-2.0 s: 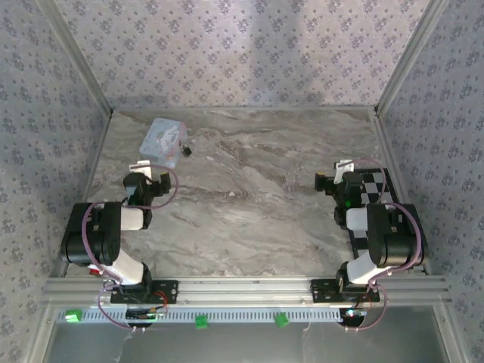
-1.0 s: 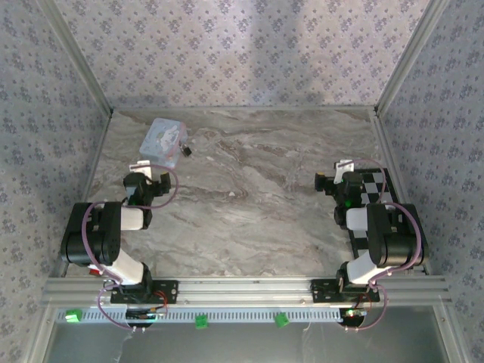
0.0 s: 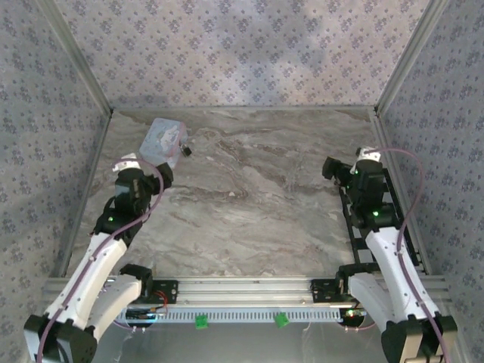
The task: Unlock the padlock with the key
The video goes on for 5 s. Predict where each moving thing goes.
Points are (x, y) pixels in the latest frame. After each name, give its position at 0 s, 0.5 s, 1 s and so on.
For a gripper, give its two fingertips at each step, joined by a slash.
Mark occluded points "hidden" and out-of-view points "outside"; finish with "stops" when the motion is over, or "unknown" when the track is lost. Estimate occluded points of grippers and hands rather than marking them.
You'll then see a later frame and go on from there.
robot's left gripper: (136, 177)/(162, 166) (164, 208)/(187, 200) (166, 201)/(191, 199) (162, 200)/(187, 198) (161, 200)/(187, 198) (162, 201)/(187, 198) (162, 201)/(187, 198) (161, 201)/(187, 198) (162, 201)/(187, 199) (163, 201)/(188, 199) (191, 194)/(207, 190)
robot's right gripper: (333, 160)/(361, 168) (322, 195)/(347, 208) (310, 238)/(329, 249) (311, 241)/(324, 249) (308, 242)/(318, 248) (300, 245)/(309, 249) (302, 243)/(310, 247) (303, 244)/(310, 247) (306, 245)/(308, 246) (291, 228)/(291, 228) (266, 195)/(266, 195)

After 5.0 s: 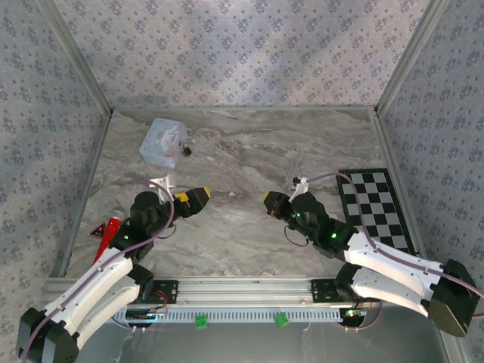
small silver key: hidden hidden (248, 185) (248, 185) (247, 185) (246, 195) (244, 204) stops
robot's left gripper: (192, 194)/(208, 189) (220, 187)/(229, 183) (239, 187)/(244, 186) (242, 185)/(245, 184) (243, 184)/(243, 184) (225, 168)/(226, 168) (237, 198)/(237, 198) (240, 203)/(240, 204) (241, 206)/(241, 206) stops
robot's right gripper: (266, 195)/(266, 195) (256, 182)/(256, 182) (251, 184)/(251, 184) (253, 184)/(254, 184) (254, 185)/(254, 185) (247, 190)/(263, 184) (246, 210)/(255, 197) (242, 215)/(245, 209) (242, 215)/(243, 212) stops

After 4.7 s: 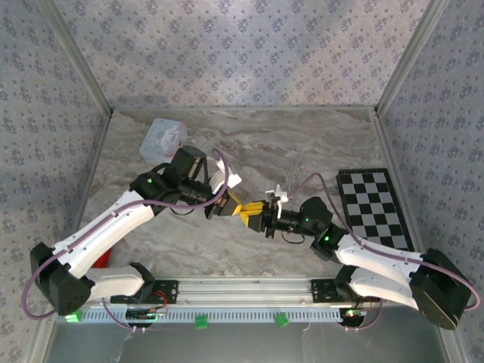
small silver key: (242, 209) (245, 206) (249, 203) (253, 201) (259, 202) (267, 204) (270, 205) (272, 206) (274, 209) (274, 214) (271, 215)
light blue plastic box: (163, 142) (163, 142) (163, 142) (163, 142) (163, 142) (162, 141) (159, 140) (157, 139) (167, 141) (207, 158) (243, 178)
robot's left gripper: (241, 207)/(241, 207) (241, 207)/(241, 207) (211, 178)/(223, 186) (173, 175)/(190, 171) (183, 162)/(197, 156) (182, 158)/(193, 152) (176, 154)/(185, 147) (175, 151)/(179, 147) (181, 153)/(183, 151) (217, 177)/(219, 176) (241, 206)/(244, 206)
robot's right gripper: (241, 214)/(242, 210) (241, 212)/(241, 212) (250, 207)/(250, 207) (255, 204)/(255, 204) (263, 207)/(263, 207) (270, 209)/(270, 208) (274, 210)/(274, 210) (275, 209)/(276, 209) (277, 213)/(277, 212) (276, 218)/(276, 218) (272, 219)/(272, 219)

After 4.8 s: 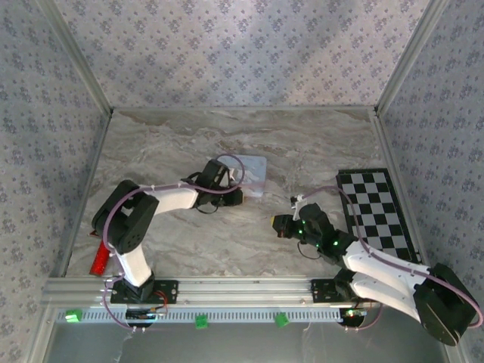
small silver key: (271, 216) (270, 215) (269, 215) (270, 215) (270, 214) (267, 216) (259, 220) (255, 220) (254, 217) stops
small black padlock: hidden hidden (242, 203) (243, 202) (245, 201) (246, 202) (246, 205) (248, 206) stops
light blue plastic box: (242, 176) (244, 180) (246, 183) (248, 183) (250, 183) (251, 182) stops
robot's left gripper: (239, 199)/(241, 199) (238, 209)/(243, 210) (233, 209)/(240, 210) (237, 202)/(243, 203) (243, 202)/(247, 203) (245, 203)/(246, 203) stops
robot's right gripper: (273, 219)/(273, 219) (272, 219)/(272, 219) (272, 219)/(272, 219) (271, 218)/(272, 218) (271, 218)/(271, 218) (270, 220)/(270, 220) (261, 228)/(261, 228) (253, 224)/(253, 224) (256, 221)/(257, 221) stops

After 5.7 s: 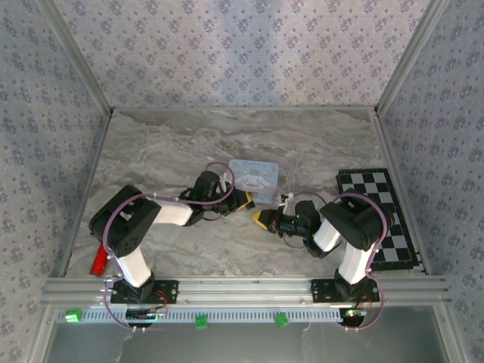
small silver key: (253, 213) (253, 211) (254, 208) (254, 208) (255, 207) (256, 206) (255, 204) stops
small black padlock: (250, 203) (251, 201) (251, 200) (251, 199) (252, 199) (253, 197) (253, 196) stops
robot's left gripper: (249, 201)/(250, 200) (250, 198)/(250, 198) (250, 197)/(251, 196) (250, 196)/(251, 195) (251, 196)/(251, 195) (251, 195)/(252, 194) (251, 193)/(252, 192) stops
robot's right gripper: (254, 216)/(255, 217) (254, 214)/(254, 214) (256, 212)/(256, 212) (256, 210)/(256, 210) (257, 210)/(257, 210) (257, 209)/(257, 209) (256, 206)/(256, 206) stops

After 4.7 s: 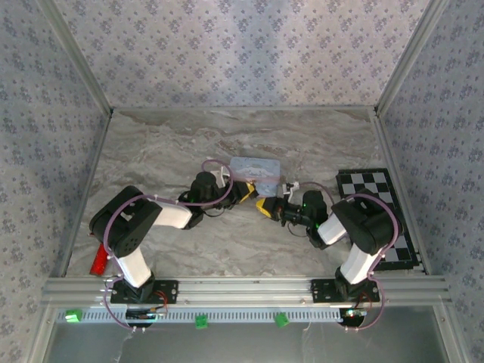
small silver key: (256, 200) (256, 202) (253, 203) (254, 206) (262, 211) (266, 214) (271, 209) (278, 201) (282, 207) stops
small black padlock: (254, 193) (253, 194) (255, 195) (258, 197) (260, 197) (261, 197) (260, 200) hidden (262, 198) (264, 197) (266, 195)
robot's left gripper: (252, 191)/(253, 190) (252, 191)/(253, 190) (253, 196)/(255, 193) (256, 202)/(258, 200) (257, 204)/(260, 202) (258, 203)/(262, 200) (255, 210)/(261, 207) (248, 204)/(257, 205) (249, 206)/(258, 208) (254, 202)/(264, 203) (260, 197)/(269, 199)
robot's right gripper: (258, 203)/(258, 203) (257, 205)/(257, 205) (254, 207)/(254, 207) (256, 210)/(256, 210) (264, 215)/(264, 216) (267, 217)/(267, 217) (272, 212)/(272, 212) (279, 204)/(279, 204) (284, 213)/(284, 213) stops

